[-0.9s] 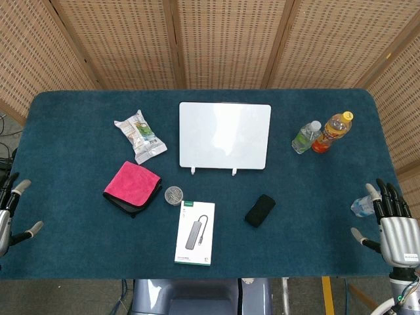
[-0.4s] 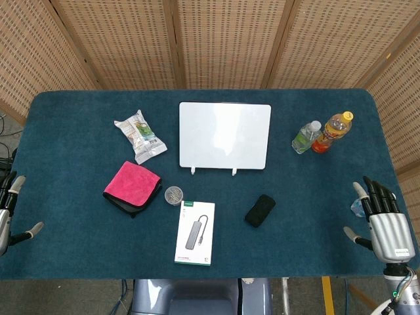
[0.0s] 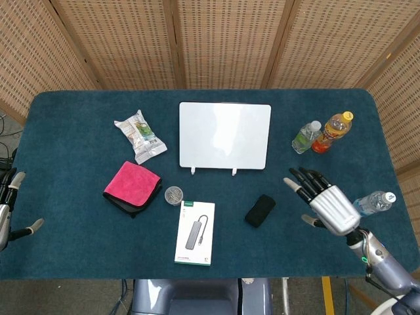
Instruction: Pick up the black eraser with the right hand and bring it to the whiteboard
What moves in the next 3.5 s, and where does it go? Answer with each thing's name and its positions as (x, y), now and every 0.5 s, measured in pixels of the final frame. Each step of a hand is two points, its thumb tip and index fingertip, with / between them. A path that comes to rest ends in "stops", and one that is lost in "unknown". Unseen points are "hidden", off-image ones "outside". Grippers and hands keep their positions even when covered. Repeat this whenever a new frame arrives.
black eraser: (260, 211) (260, 211) (260, 211) (257, 207) (249, 190) (243, 145) (235, 131) (231, 134)
left robot hand: (43, 220)/(24, 173) (42, 215)/(23, 168) (43, 213)/(24, 166) (43, 212)/(24, 165) (42, 212)/(24, 165) (41, 211)/(21, 164) stops
right robot hand: (303, 216)/(285, 179) (274, 225)/(240, 199) (264, 225)/(231, 205) (256, 219)/(238, 207) (250, 203)/(234, 189) (242, 158)/(229, 138) (232, 142)/(220, 121) (226, 144)/(213, 116)

